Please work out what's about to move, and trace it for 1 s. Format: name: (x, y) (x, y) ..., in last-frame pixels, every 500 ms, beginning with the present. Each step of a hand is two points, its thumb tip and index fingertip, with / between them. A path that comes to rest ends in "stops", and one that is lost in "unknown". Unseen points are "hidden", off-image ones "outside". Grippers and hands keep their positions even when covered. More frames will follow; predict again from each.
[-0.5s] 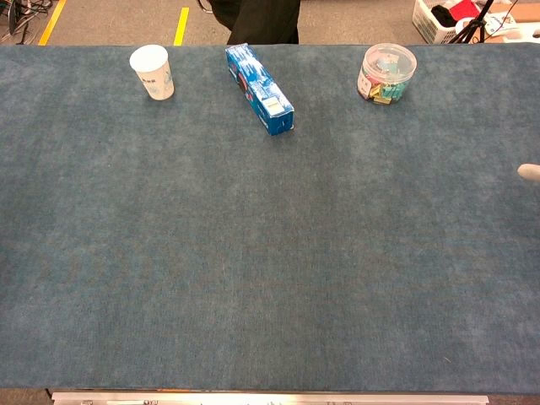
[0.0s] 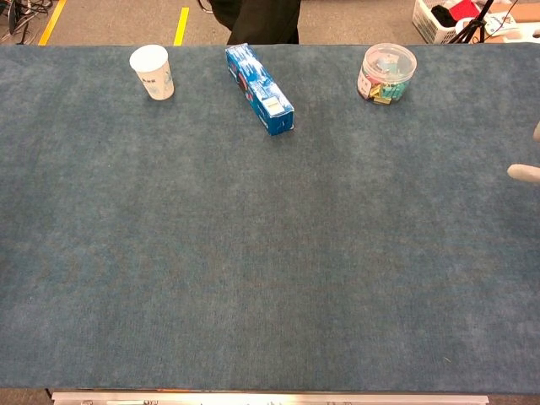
five-fingered robot hand: (510, 171)/(536, 138) (426, 176)/(438, 152) (345, 141)/(381, 154)

